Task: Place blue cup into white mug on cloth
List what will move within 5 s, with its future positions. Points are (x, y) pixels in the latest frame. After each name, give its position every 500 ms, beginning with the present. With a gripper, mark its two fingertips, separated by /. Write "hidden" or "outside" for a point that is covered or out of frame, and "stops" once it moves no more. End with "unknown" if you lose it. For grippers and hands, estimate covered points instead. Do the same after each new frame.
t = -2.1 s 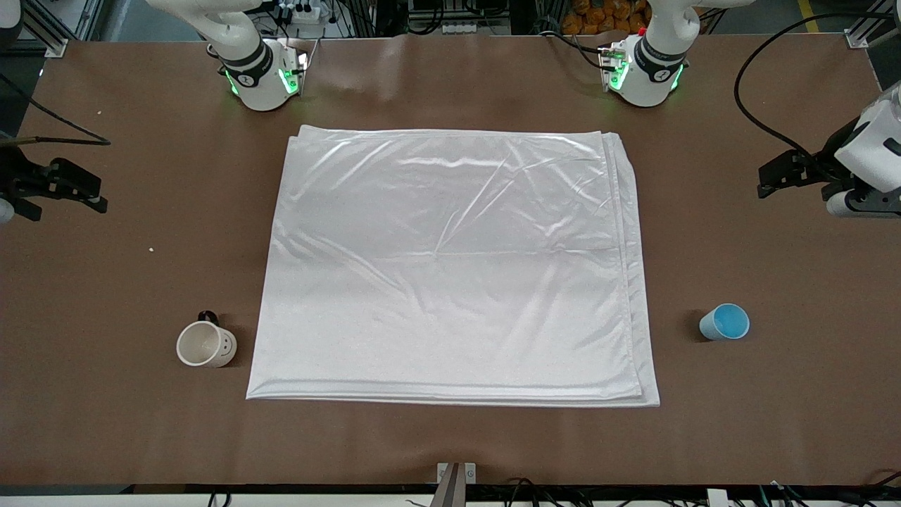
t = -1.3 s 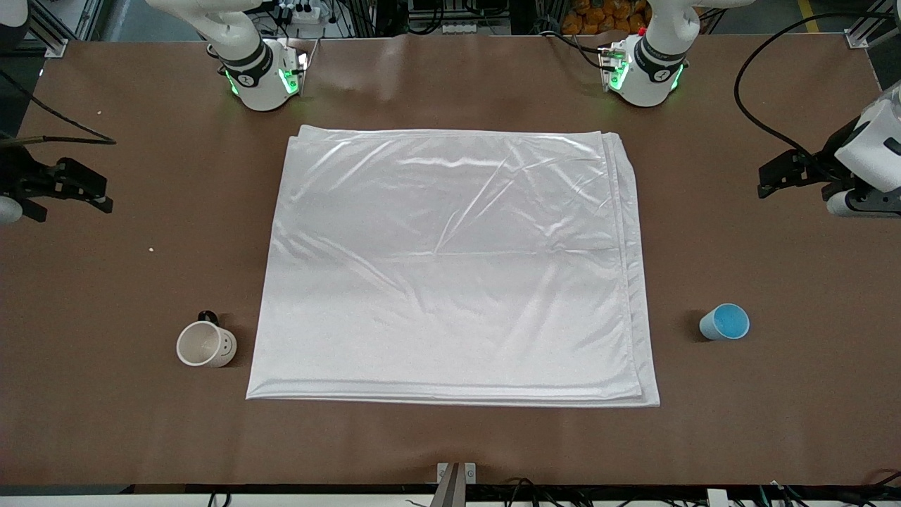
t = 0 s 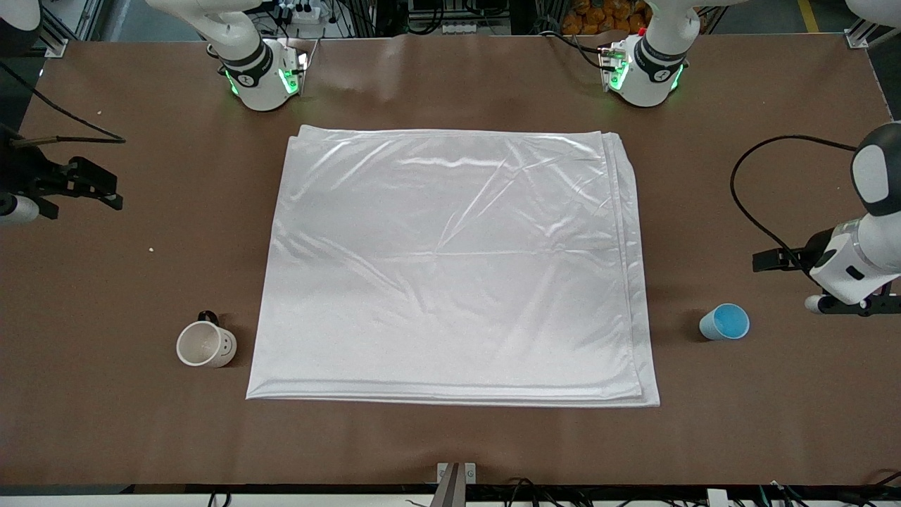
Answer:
white mug: (206, 342) (206, 342) (206, 342) (206, 342) (206, 342) (208, 345) (213, 351) (242, 346) (373, 316) (459, 287) (482, 276)
blue cup: (724, 323) (724, 323) (724, 323) (726, 323) (733, 324) (741, 326) (750, 323) (717, 319) (674, 313) (623, 304) (597, 298)
left gripper: (120, 210)/(122, 199) (131, 230)/(134, 218) (180, 273)/(182, 262) (213, 295)/(213, 286) (217, 312)/(220, 302) (213, 326)/(219, 314) (215, 334)/(222, 323) (246, 325)/(254, 314) (382, 292)/(389, 281) (470, 274)/(477, 262) (494, 260)/(501, 249)
right gripper: (753, 272)/(753, 261) (749, 306)/(748, 296) (735, 323)/(734, 313) (732, 325)/(730, 315) (740, 328)/(739, 319) (748, 328)/(747, 320) (760, 325)/(759, 317) (727, 322)/(726, 313) (683, 317)/(682, 308) (627, 308)/(625, 300) (600, 303)/(597, 294)

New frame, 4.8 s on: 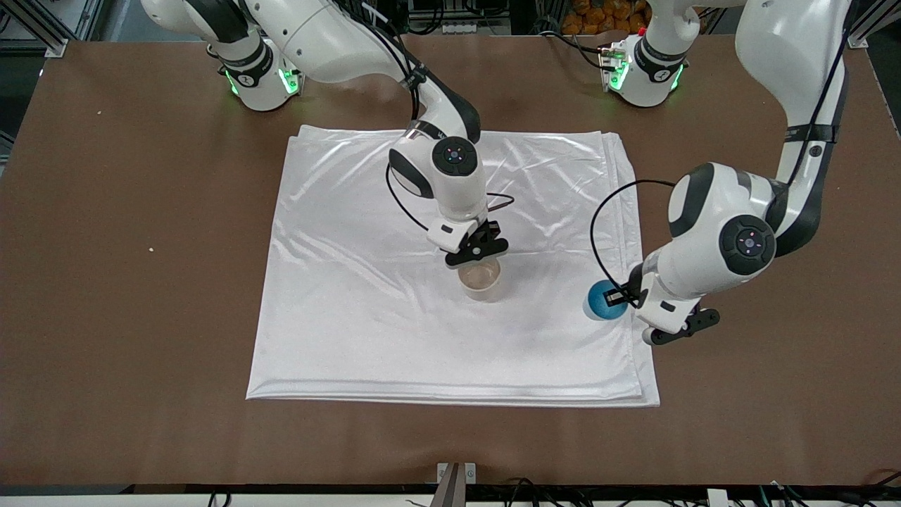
white mug: (480, 277) (486, 275) (485, 275) (484, 276) (484, 276) (484, 276) (490, 276) (497, 274) stops
blue cup: (605, 300) (586, 294) (550, 279) (513, 263) (494, 260) (486, 264) (490, 269) (497, 271) stops
left gripper: (491, 262)/(498, 251) (497, 256)/(504, 246) (449, 230)/(456, 218) (360, 211)/(367, 196) (230, 203)/(235, 187) (165, 205)/(169, 192) (150, 206)/(154, 194) (143, 207)/(147, 196) stops
right gripper: (608, 304)/(605, 296) (587, 300)/(584, 292) (549, 283)/(546, 275) (510, 267)/(507, 258) (489, 264)/(486, 256) (479, 266)/(476, 257) (479, 271)/(476, 261) (487, 282)/(483, 272) (529, 306)/(524, 295) (600, 325)/(595, 313) (679, 322)/(675, 309)

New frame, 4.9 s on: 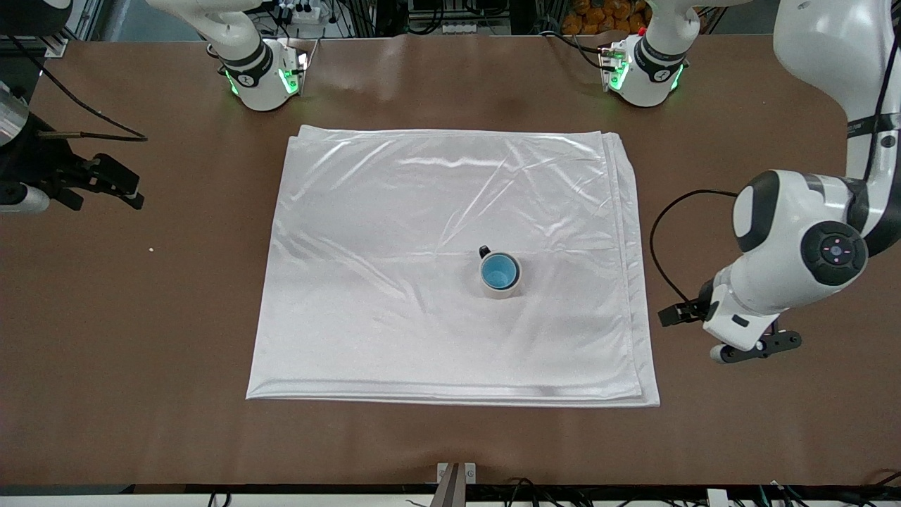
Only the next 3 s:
right gripper: (663, 327)/(659, 314) (743, 303)/(741, 290) (760, 275)/(757, 263) (767, 220)/(765, 209) (777, 173)/(776, 162) stops

